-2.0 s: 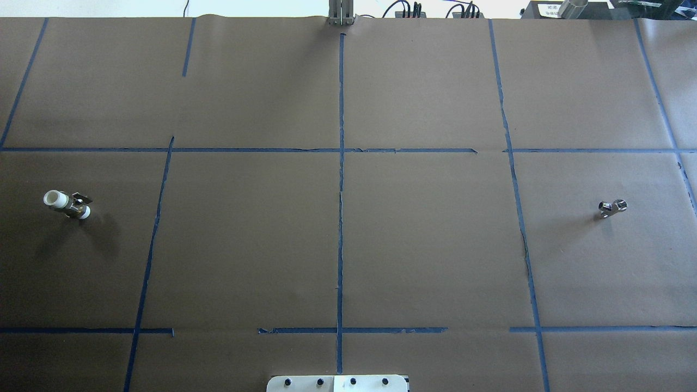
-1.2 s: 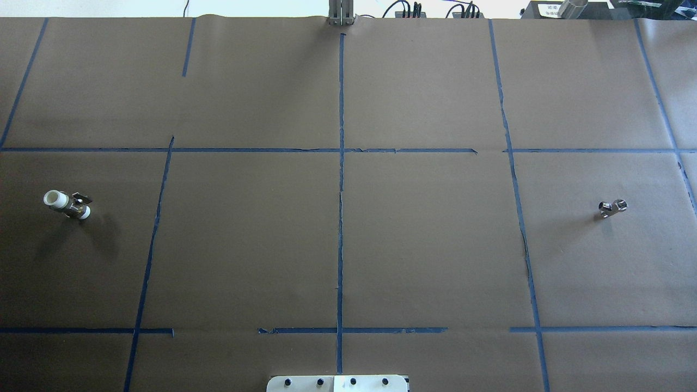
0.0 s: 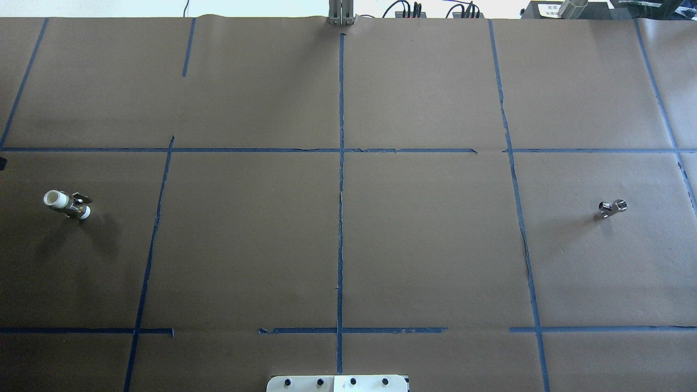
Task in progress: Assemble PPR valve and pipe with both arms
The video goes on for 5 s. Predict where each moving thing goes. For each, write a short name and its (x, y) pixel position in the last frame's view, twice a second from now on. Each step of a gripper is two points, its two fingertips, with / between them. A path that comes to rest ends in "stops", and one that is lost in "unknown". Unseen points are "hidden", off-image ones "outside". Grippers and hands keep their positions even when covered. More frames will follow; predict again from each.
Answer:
white PPR valve with metal handle: (68, 205) (68, 205) (68, 205) (68, 205) (68, 205) (68, 205) (90, 192) (200, 186) (318, 192) (329, 200) (341, 208)
robot's left gripper: outside/(1, 166) (18, 182)/(61, 185) (24, 190)/(67, 191) (29, 195)/(71, 197) (38, 198)/(70, 199) (51, 198)/(67, 199) (86, 176)/(102, 176) (190, 171)/(207, 171) (306, 186)/(323, 186) (335, 200)/(351, 200) (332, 203)/(348, 204)

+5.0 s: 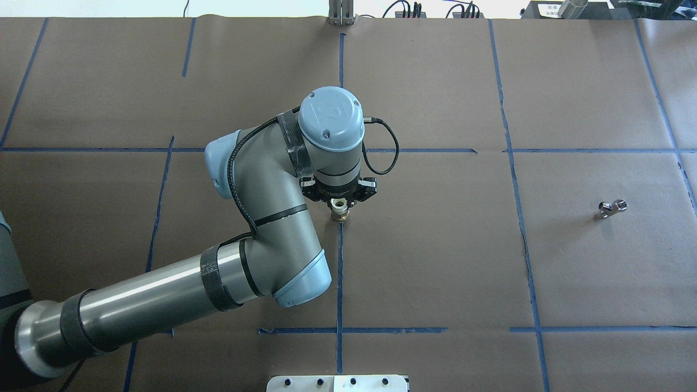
robot's left gripper: (332, 203)/(348, 204) (330, 203)/(350, 203) (294, 185)/(340, 184) (173, 161)/(220, 170) (14, 130)/(59, 145) outside outside outside outside outside outside
robot's right gripper: outside outside outside outside outside outside (681, 169)/outside (620, 194)/(657, 189) (602, 210)/(638, 203) (599, 208)/(621, 203) (602, 205)/(612, 203)

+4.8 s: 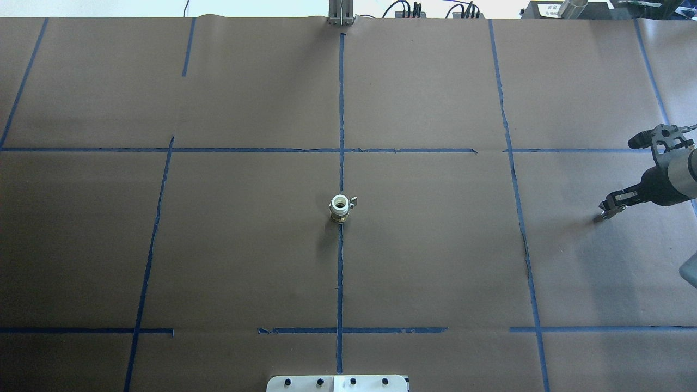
small chrome pipe fitting: (611, 208) (609, 206) (537, 178) (466, 150) (403, 154) (364, 172) hidden hidden hidden hidden hidden
robot's right gripper: (603, 206)/(614, 204) (589, 196)/(599, 193) (524, 163)/(534, 159) (453, 138)/(464, 135) (392, 147)/(405, 145) (350, 171)/(363, 168) (331, 190)/(345, 187) stops

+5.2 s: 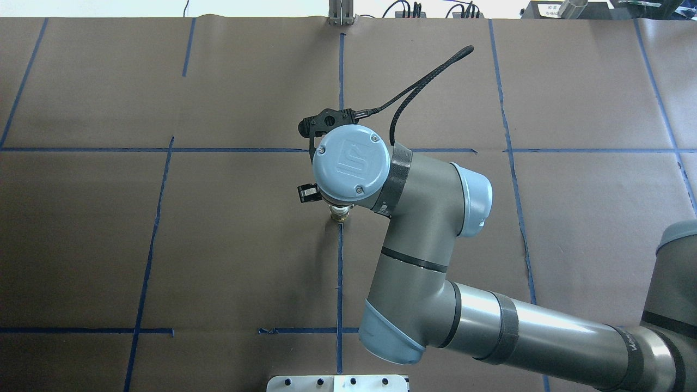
robot's right gripper: (329, 193)/(342, 190) (329, 193)/(342, 190) (331, 195)/(344, 192) (330, 199)/(343, 196) (330, 201)/(343, 197) (330, 201)/(343, 197) (331, 201)/(343, 198) (328, 201)/(344, 197) (321, 201)/(351, 195) (324, 182)/(369, 173) (401, 125)/(443, 116)

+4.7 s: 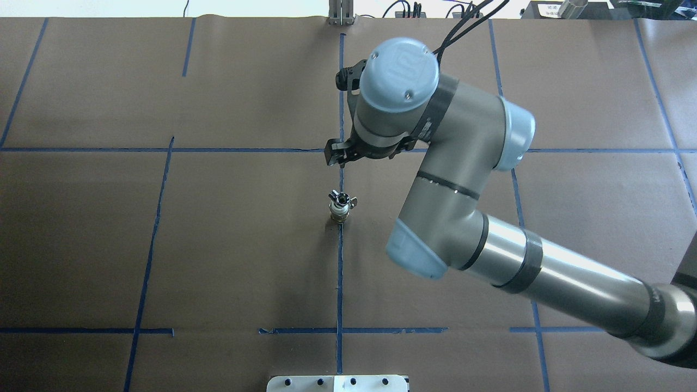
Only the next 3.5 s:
robot's right gripper: (342, 164)/(386, 156) (445, 107)/(485, 97) (600, 88)/(636, 76) outside outside outside stops

